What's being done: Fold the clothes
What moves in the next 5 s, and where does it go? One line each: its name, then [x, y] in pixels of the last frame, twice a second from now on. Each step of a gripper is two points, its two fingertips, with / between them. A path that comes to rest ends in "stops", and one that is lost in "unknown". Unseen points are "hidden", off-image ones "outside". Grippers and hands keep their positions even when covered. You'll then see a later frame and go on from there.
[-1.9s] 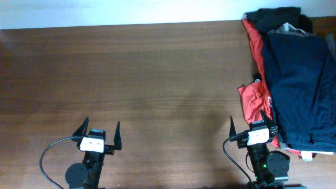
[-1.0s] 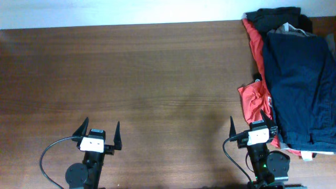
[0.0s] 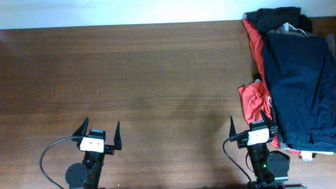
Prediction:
navy blue shorts: [300, 91] [300, 91] [300, 91] [300, 91] [300, 91] [300, 91] [300, 91] [300, 91] [300, 72] [215, 74] [169, 80]
robot's left gripper: [89, 118]/[118, 122] [88, 118]/[117, 121] [88, 115]/[118, 120] [86, 90]/[115, 96] [105, 77]/[126, 77] [111, 85]/[130, 83] [111, 84]/[130, 82] [111, 83]/[130, 82] [108, 76]/[127, 75] [61, 53]/[87, 52] [57, 56]/[83, 54]
robot's right gripper: [232, 117]/[260, 110] [234, 113]/[264, 108] [233, 110]/[264, 101] [233, 67]/[264, 58] [225, 46]/[250, 41] [294, 56]/[316, 70] [309, 76]/[325, 87] [315, 80]/[315, 81] [291, 27]/[291, 27] [186, 32]/[186, 32] [158, 49]/[158, 49]

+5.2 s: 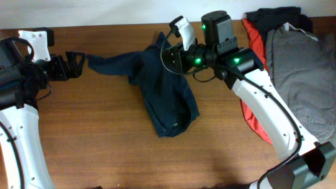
navy blue shorts: [160, 83] [150, 93] [149, 95] [149, 95] [144, 97] [138, 100] [135, 103] [138, 104] stops
robot's left gripper: [57, 56]/[83, 55] [54, 56]/[82, 55] [47, 56]/[76, 54] [47, 56]/[76, 54] [47, 56]/[76, 54] [40, 53]/[70, 50] [35, 54]/[66, 50] [38, 60]/[69, 56] [56, 66]/[82, 62] [59, 68]/[84, 63] [60, 69]/[84, 65]
robot's right gripper: [160, 56]/[160, 56] [123, 112]/[128, 105] [135, 95]/[147, 83] [155, 80]/[167, 74] [148, 91]/[149, 91] [124, 111]/[124, 111] [112, 145]/[114, 143] [139, 98]/[147, 91] [188, 78]/[196, 74] [182, 80]/[190, 77] [185, 80]/[185, 80]

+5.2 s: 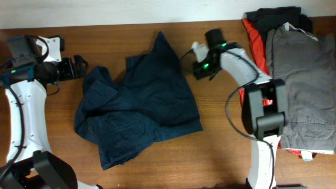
navy blue shorts: [138, 104] [138, 104] [138, 104] [156, 95] [170, 88] [171, 88] [168, 87] [163, 86] [158, 86] stops
robot's left gripper: [64, 68]/[88, 64] [74, 65]/[99, 63] [74, 65]/[99, 63] [75, 65]/[100, 64] [92, 62]/[116, 63] [121, 57]/[141, 65] [134, 63]/[134, 63] [87, 55]/[87, 55] [63, 67]/[88, 60] [100, 94]/[121, 89] [123, 111]/[126, 111]
robot's right gripper: [196, 73]/[196, 73] [186, 68]/[197, 64] [178, 70]/[184, 67] [187, 70]/[187, 70] [215, 63]/[222, 62] [200, 70]/[208, 68] stops

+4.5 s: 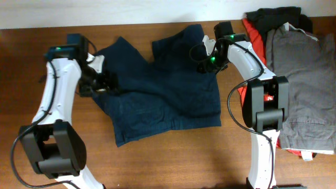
navy blue shorts: [156, 87] [155, 87] [154, 88] [153, 90] [155, 90] [155, 90] [166, 86] [175, 83] stops
robot's left gripper: [100, 94]/[121, 89] [123, 111]/[126, 111] [113, 121]/[120, 120] [111, 107]/[120, 105] [95, 70]/[113, 67] [88, 68]/[107, 65] [87, 67]/[106, 64] [87, 70]/[108, 69] [88, 87]/[107, 87] [84, 89]/[103, 86] [92, 94]/[103, 91]
robot's right gripper: [198, 70]/[207, 68] [198, 70]/[207, 68] [198, 71]/[207, 69] [198, 69]/[209, 68] [200, 91]/[200, 91] [200, 109]/[200, 109] [220, 77]/[221, 77] [222, 72]/[234, 74] [213, 71]/[226, 72] [202, 77]/[212, 78] [195, 81]/[199, 81]

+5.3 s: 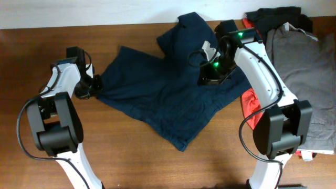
navy blue shorts: [175, 83] [154, 88] [145, 90] [149, 90] [166, 88] [184, 87] [184, 87] [184, 87] [181, 86] [175, 86] [174, 86]
robot's left gripper: [98, 94]/[98, 94] [71, 106]/[71, 106] [56, 110]/[77, 97] [46, 81]/[71, 70] [75, 57]/[102, 59] [103, 50]/[126, 55] [134, 50]/[153, 56] [144, 55]/[157, 60] [147, 58]/[147, 58] [118, 65]/[118, 64] [93, 74]/[97, 73]
robot's right gripper: [199, 84]/[202, 84] [195, 83]/[200, 82] [189, 92]/[196, 91] [183, 109]/[190, 106] [200, 89]/[209, 88] [218, 77]/[230, 76] [198, 69]/[209, 65] [197, 70]/[208, 66] stops

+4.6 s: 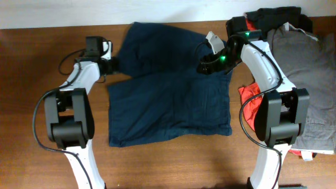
robot's left gripper: [112, 65]/[113, 65] [87, 76]/[98, 73] [77, 78]/[96, 73] [96, 103]/[115, 98] [111, 121]/[131, 115] [119, 145]/[127, 134] [112, 147]/[117, 135] [110, 153]/[116, 140] [113, 147]/[113, 147] stops
robot's right gripper: [197, 70]/[209, 67] [198, 72]/[211, 69] [226, 74]/[244, 76] [242, 95]/[263, 101] [235, 125]/[249, 132] [234, 125]/[244, 138] [233, 127]/[241, 141] [233, 128]/[241, 141] [233, 128]/[242, 141] [225, 126]/[236, 138] [218, 128]/[229, 140]

